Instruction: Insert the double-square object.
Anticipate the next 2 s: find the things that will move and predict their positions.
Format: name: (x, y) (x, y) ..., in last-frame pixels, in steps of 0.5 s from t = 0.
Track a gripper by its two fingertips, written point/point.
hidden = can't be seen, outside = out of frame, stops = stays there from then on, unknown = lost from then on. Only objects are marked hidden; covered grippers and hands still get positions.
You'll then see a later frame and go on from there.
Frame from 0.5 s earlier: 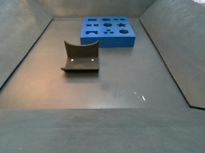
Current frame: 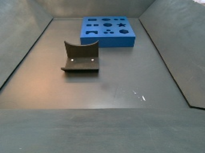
purple double-square peg: hidden (97, 4) (94, 9) (89, 13) (92, 18)
robot gripper: outside outside (84, 12)/(99, 12) (82, 12)/(97, 12) (85, 18)/(99, 18)

